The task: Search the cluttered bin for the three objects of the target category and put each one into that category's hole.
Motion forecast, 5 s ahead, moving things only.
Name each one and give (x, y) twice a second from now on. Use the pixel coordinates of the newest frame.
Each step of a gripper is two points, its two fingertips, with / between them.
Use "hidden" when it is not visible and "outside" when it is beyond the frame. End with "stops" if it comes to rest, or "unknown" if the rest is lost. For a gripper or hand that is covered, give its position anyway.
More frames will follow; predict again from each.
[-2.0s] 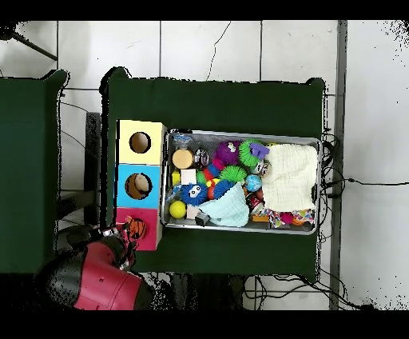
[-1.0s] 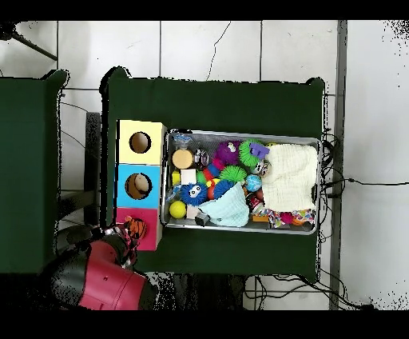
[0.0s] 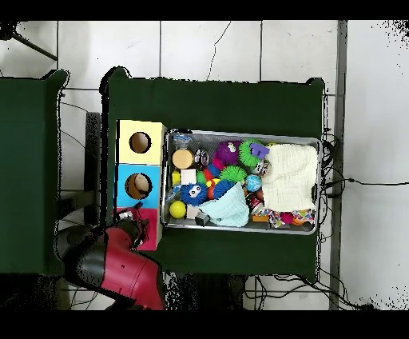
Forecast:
orange striped tiger plush toy: (135, 228) (135, 228) (135, 228) (132, 232) (128, 235) stops
gripper: (145, 207)/(150, 219) (144, 207)/(150, 218) (144, 207)/(150, 219) (140, 219)/(146, 231) (134, 236)/(139, 249) (134, 235)/(139, 249) (134, 235)/(138, 248) (132, 233)/(136, 247) (143, 226)/(147, 240) (155, 220)/(157, 234) (154, 220)/(157, 234)

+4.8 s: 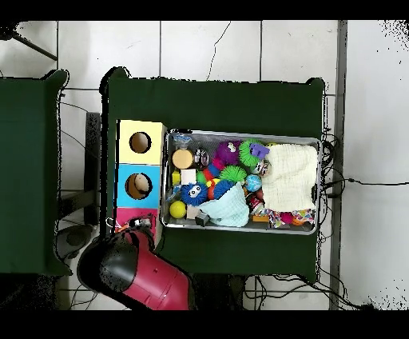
gripper: (155, 220)/(157, 234) (155, 219)/(158, 233) (165, 215)/(167, 229) (164, 218)/(168, 232) (135, 229)/(140, 243) (118, 228)/(124, 241) (121, 221)/(127, 234) (127, 214)/(134, 226) (124, 223)/(130, 235) (117, 233)/(124, 245) (112, 240)/(118, 253)

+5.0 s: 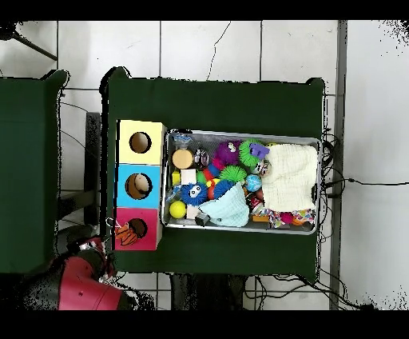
gripper: (112, 240)/(118, 253) (111, 237)/(117, 250) (115, 233)/(121, 246) (114, 230)/(121, 243) (104, 236)/(110, 249) (89, 241)/(96, 253) (83, 242)/(89, 255) (88, 246)/(93, 259) (97, 244)/(102, 256) (102, 243)/(107, 255) (107, 243)/(112, 255)

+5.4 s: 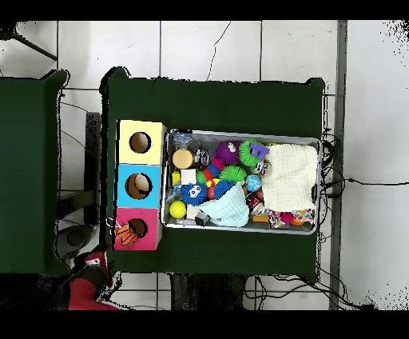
gripper: (114, 248)/(118, 260) (115, 257)/(120, 268) (114, 255)/(118, 267) (116, 257)/(121, 270) (121, 252)/(125, 265) (123, 254)/(127, 267) (121, 258)/(125, 270) (116, 259)/(121, 271) (114, 252)/(119, 265) (118, 247)/(122, 259) (134, 236)/(137, 249)

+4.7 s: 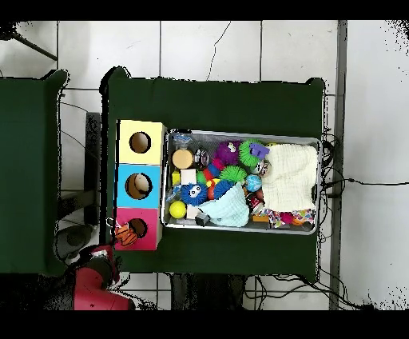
orange striped tiger plush toy: (127, 235) (135, 228) (135, 228) (135, 228) (134, 229) (130, 235) (131, 234) (134, 228) stops
gripper: (121, 243)/(125, 256) (145, 231)/(148, 244) (149, 229)/(153, 241) (148, 230)/(152, 242) (142, 236)/(146, 248) (138, 244)/(142, 256) (139, 243)/(143, 256) (143, 240)/(146, 252) (144, 236)/(147, 249) (138, 240)/(141, 253) (137, 244)/(140, 257)

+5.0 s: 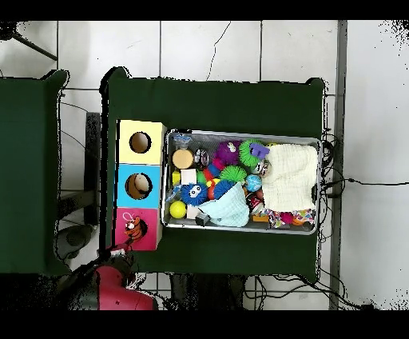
gripper: (136, 244)/(140, 257) (141, 239)/(145, 252) (147, 236)/(150, 248) (149, 235)/(153, 246) (144, 238)/(147, 251) (142, 243)/(145, 256) (145, 237)/(148, 251) (173, 218)/(175, 230) (180, 219)/(183, 231) (176, 227)/(180, 240) (189, 227)/(193, 240)

